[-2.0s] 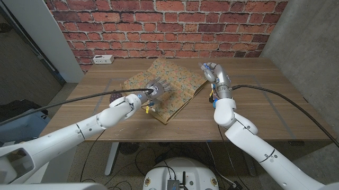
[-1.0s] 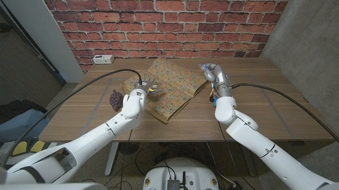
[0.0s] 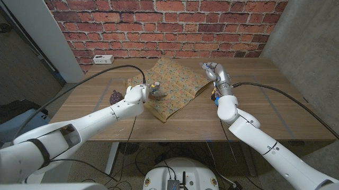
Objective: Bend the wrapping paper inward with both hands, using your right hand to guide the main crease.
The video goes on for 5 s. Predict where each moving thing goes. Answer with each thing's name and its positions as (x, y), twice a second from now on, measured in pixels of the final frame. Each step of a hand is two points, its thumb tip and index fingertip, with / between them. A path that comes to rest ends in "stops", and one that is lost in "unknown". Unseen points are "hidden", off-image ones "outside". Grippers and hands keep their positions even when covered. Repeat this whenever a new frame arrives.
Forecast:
floral wrapping paper: (167, 88) (172, 92) (174, 96) (175, 98) (174, 98) (174, 98) (174, 98) (175, 98) (176, 98) (172, 97) (169, 96)
left robot hand: (167, 94)/(160, 86) (169, 99)/(167, 88) (167, 103)/(170, 91) (164, 105)/(170, 94) (162, 105)/(169, 93) (162, 105)/(169, 93) (163, 105)/(169, 92) stops
right robot hand: (206, 68)/(202, 64) (206, 69)/(202, 64) (208, 73)/(211, 70) (210, 79)/(220, 77) (211, 84)/(223, 84) (208, 89)/(217, 89) (204, 93)/(209, 92) (210, 93)/(213, 90) (215, 99)/(211, 90) (207, 101)/(202, 88) (200, 104)/(198, 87)

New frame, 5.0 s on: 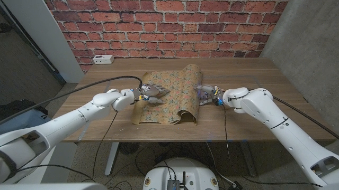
floral wrapping paper: (169, 96) (173, 96) (176, 96) (175, 96) (174, 97) (171, 96) (171, 93) (172, 92) (173, 94) (173, 97) (171, 97)
right robot hand: (200, 104)/(198, 87) (208, 102)/(203, 85) (214, 102)/(207, 86) (212, 105)/(204, 93) (210, 106)/(201, 98) (205, 100)/(202, 93) (203, 81)/(207, 75) (201, 76)/(204, 67) (200, 75)/(200, 65) (197, 75)/(195, 65) (190, 77)/(188, 68)

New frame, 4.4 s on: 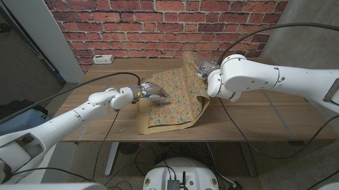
floral wrapping paper: (173, 97) (171, 97) (169, 97) (167, 97) (165, 98) (166, 98) (168, 97) (169, 98) (169, 98) (167, 98) (164, 99)
left robot hand: (166, 99)/(168, 96) (165, 99)/(168, 96) (165, 99)/(168, 96) (165, 99)/(168, 96) (166, 99)/(168, 96) (164, 98)/(167, 95) (164, 98)/(167, 95) (165, 99)/(166, 96) (163, 100)/(166, 95) (162, 98)/(164, 91) (161, 90)/(161, 82)
right robot hand: (199, 74)/(196, 64) (192, 76)/(190, 67) (185, 79)/(184, 70) (178, 81)/(177, 73) (172, 84)/(168, 77) (167, 88)/(160, 78) (167, 92)/(159, 78) (171, 92)/(166, 80) (183, 88)/(182, 76) (187, 85)/(183, 74) (183, 87)/(177, 77)

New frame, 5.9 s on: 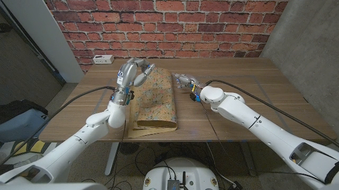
floral wrapping paper: (154, 102) (154, 102) (153, 102) (153, 102) (153, 102) (153, 103) (151, 105) (149, 107) (148, 106) stops
left robot hand: (154, 65)/(148, 63) (145, 60)/(140, 58) (142, 60)/(140, 56) (141, 62)/(139, 58) (139, 63)/(138, 58) (137, 64)/(135, 58) (136, 64)/(135, 59) (136, 64)/(136, 59) (139, 70)/(139, 65) (142, 78)/(143, 73) (146, 85)/(147, 80)
right robot hand: (178, 87)/(173, 75) (174, 87)/(169, 77) (163, 82)/(162, 78) (159, 80)/(159, 73) (156, 80)/(155, 71) (152, 83)/(151, 76) (148, 89)/(146, 82) (144, 96)/(143, 88) (146, 95)/(146, 86) (148, 91)/(151, 82) (150, 88)/(156, 78)

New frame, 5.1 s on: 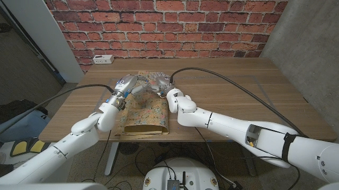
floral wrapping paper: (146, 104) (146, 104) (144, 105) (141, 106) (139, 107) (139, 106) (139, 105) (141, 104) (143, 102) stops
left robot hand: (146, 87)/(148, 82) (143, 93)/(142, 89) (141, 99)/(137, 94) (139, 102)/(135, 96) (138, 102)/(134, 97) (139, 101)/(136, 96) (141, 101)/(138, 96) (143, 100)/(139, 94) (144, 99)/(140, 93) stops
right robot hand: (151, 88)/(157, 78) (156, 85)/(161, 73) (160, 86)/(163, 74) (159, 89)/(160, 78) (156, 94)/(157, 83) (158, 99)/(154, 90) (159, 98)/(156, 89) (160, 101)/(159, 90) (162, 103)/(162, 91) (162, 107)/(162, 96) (163, 109)/(162, 99)

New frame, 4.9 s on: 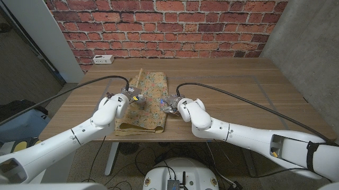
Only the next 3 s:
left robot hand: (145, 99)/(141, 93) (147, 96)/(144, 91) (149, 92)/(146, 87) (151, 83)/(148, 76) (151, 75)/(149, 68) (146, 71)/(145, 64) (142, 69)/(142, 62)
right robot hand: (163, 110)/(162, 100) (164, 106)/(164, 96) (166, 101)/(167, 90) (170, 89)/(171, 80) (175, 78)/(177, 72) (186, 69)/(188, 65) (196, 64)/(198, 61)

